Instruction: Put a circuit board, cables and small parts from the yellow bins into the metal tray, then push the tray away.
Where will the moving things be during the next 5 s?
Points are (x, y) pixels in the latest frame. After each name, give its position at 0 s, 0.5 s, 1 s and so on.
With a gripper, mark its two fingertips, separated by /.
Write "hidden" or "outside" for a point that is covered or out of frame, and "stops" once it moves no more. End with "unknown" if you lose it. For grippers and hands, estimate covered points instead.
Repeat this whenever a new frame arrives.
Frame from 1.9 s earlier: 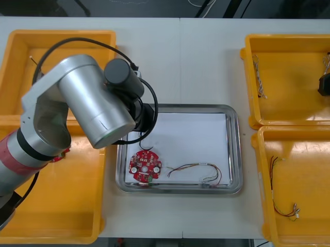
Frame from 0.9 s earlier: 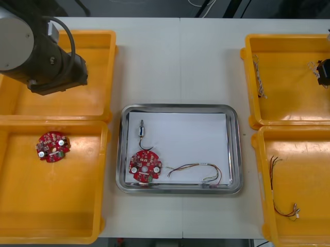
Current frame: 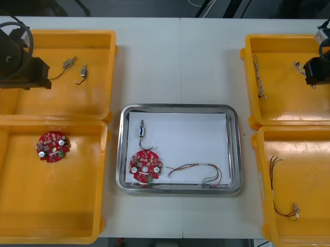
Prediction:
blue and white twisted cable: (304, 74) (303, 81) (296, 92) (296, 92) (296, 92) (296, 92) (296, 92) (296, 92) (297, 87) (303, 81) (314, 70)
left gripper: (51, 87)/(29, 89) (51, 77)/(29, 79) (43, 75)/(22, 79) (45, 74)/(26, 78) (44, 73)/(26, 77) (43, 73)/(28, 77) (43, 76)/(32, 78) (42, 78)/(35, 79) stops
right gripper: (306, 80)/(310, 83) (305, 90)/(310, 93) (300, 94)/(317, 94) (300, 86)/(320, 87) (298, 79)/(319, 81) (296, 81)/(313, 83) (294, 85)/(305, 87) (292, 89)/(297, 90) (293, 86)/(297, 87) (299, 79)/(303, 80) (310, 67)/(314, 68)

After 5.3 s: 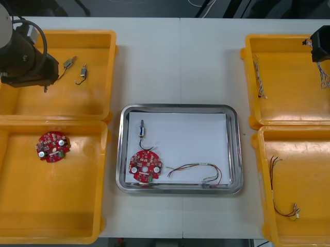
blue and white twisted cable: (318, 63) (298, 69) (264, 86) (229, 112) (214, 124) (206, 130) (199, 133) stops
small silver solenoid with black lead: (47, 76) (74, 83) (92, 88) (98, 91) (98, 92) (98, 92) (97, 92) (97, 92) (97, 92) (99, 93) (105, 98)
left gripper: (50, 80)/(43, 81) (77, 88)/(70, 88) (95, 93)/(88, 93) (101, 96)/(94, 96) (102, 97)/(94, 97) (101, 97)/(94, 97) (101, 97)/(93, 97) (101, 97)/(93, 97) (101, 97)/(93, 97) (102, 98)/(95, 98) (108, 103)/(101, 102)
right gripper: (315, 60)/(319, 60) (295, 70)/(298, 70) (262, 88)/(265, 87) (230, 117)/(232, 115) (215, 129)/(216, 126) (206, 135)/(207, 132) (199, 139)/(200, 136) (198, 142)/(203, 128) (205, 136)/(210, 120) (223, 121)/(231, 105) (270, 108)/(282, 93)

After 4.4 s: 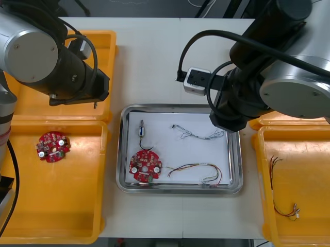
small silver solenoid with black lead: (97, 92) (103, 97) (114, 103) (142, 115) (153, 123) (158, 128) (158, 129) hidden (158, 129) stops
left gripper: (101, 97)/(93, 97) (107, 102)/(99, 101) (117, 108)/(110, 107) (145, 119)/(138, 118) (155, 127)/(149, 125) (161, 132)/(155, 130) (162, 133)/(154, 131) (164, 131)/(148, 127) (156, 119)/(139, 117) (127, 107)/(107, 106) (92, 106)/(73, 107)
right gripper: (214, 123)/(221, 107) (261, 111)/(272, 95) (298, 101)/(313, 86) outside outside outside outside outside outside outside (262, 166)/(271, 152)

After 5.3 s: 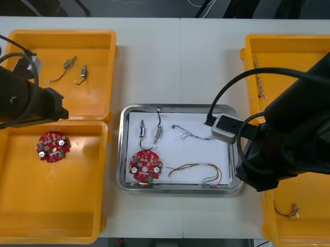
blue and white twisted cable: (199, 133) (199, 133) (199, 133) (199, 133) (199, 133) (199, 133) (199, 133) (198, 131) (197, 130) (196, 123) (196, 109)
small silver solenoid with black lead: (158, 129) (158, 129) (158, 129) (158, 129) (158, 129) (158, 129) (158, 129) (157, 127) (156, 126) (156, 119) (156, 104)
metal tray with white liner: (179, 149) (179, 149) (179, 149) (179, 149) (179, 149) (179, 149) (179, 148) (178, 147) (176, 145) (176, 138) (177, 122)
round red circuit board: (145, 166) (145, 166) (145, 166) (145, 166) (145, 166) (145, 166) (145, 166) (144, 164) (143, 162) (143, 155) (144, 139)
red, black and yellow cable: (199, 172) (199, 172) hidden hidden hidden hidden (198, 171) (197, 170) (196, 168) (195, 160) (195, 144)
small blue and silver solenoid with black lead: (142, 134) (142, 134) (142, 134) (142, 134) (142, 134) (142, 134) (142, 134) (141, 132) (140, 131) (140, 124) (141, 109)
left gripper: (68, 116)/(51, 118) (36, 128)/(18, 132) (32, 135)/(14, 139) stops
right gripper: (238, 175)/(244, 161) (212, 192)/(213, 174) (193, 198)/(193, 179) (184, 203)/(185, 185) (181, 206)/(181, 188) (180, 204)/(180, 186) (179, 201)/(179, 184) (178, 197)/(178, 184) (177, 192)/(177, 185) (176, 183)/(176, 178) (174, 165)/(174, 160)

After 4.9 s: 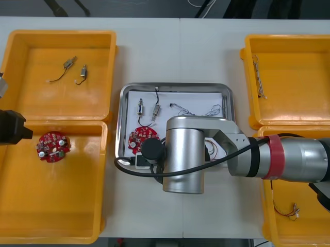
blue and white twisted cable: (196, 112) (196, 98) (196, 85) (197, 74) (197, 64) (199, 57) (203, 52) (199, 51) stops
small silver solenoid with black lead: (156, 107) (157, 93) (159, 80) (160, 69) (161, 60) (164, 52) (169, 46) (164, 47) (162, 48) stops
metal tray with white liner: (176, 125) (178, 110) (180, 96) (180, 84) (181, 73) (183, 64) (187, 60) (183, 60) stops
round red circuit board: (144, 142) (146, 127) (149, 112) (150, 101) (151, 90) (153, 81) (157, 74) (153, 76) stops
red, black and yellow cable: (195, 147) (196, 132) (197, 116) (197, 104) (197, 94) (198, 85) (202, 81) (198, 81) stops
small blue and silver solenoid with black lead: (141, 112) (142, 99) (144, 85) (145, 75) (146, 65) (149, 57) (155, 50) (150, 51) stops
right gripper: (174, 168)/(174, 163) (177, 152)/(177, 147) (180, 136)/(180, 130) (182, 123)/(182, 117) (183, 111)/(183, 105) (185, 101)/(185, 96) (188, 95)/(188, 90) (185, 96)/(185, 91) (184, 97)/(184, 91) (190, 104)/(191, 93) (197, 111)/(199, 95)

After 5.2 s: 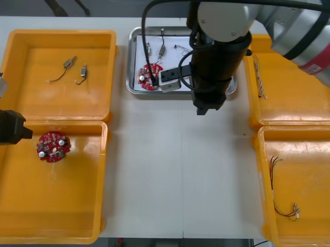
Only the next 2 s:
right gripper: (200, 114)/(202, 96) (245, 123)/(248, 107) (280, 125)/(288, 111) (306, 126)/(317, 111) outside

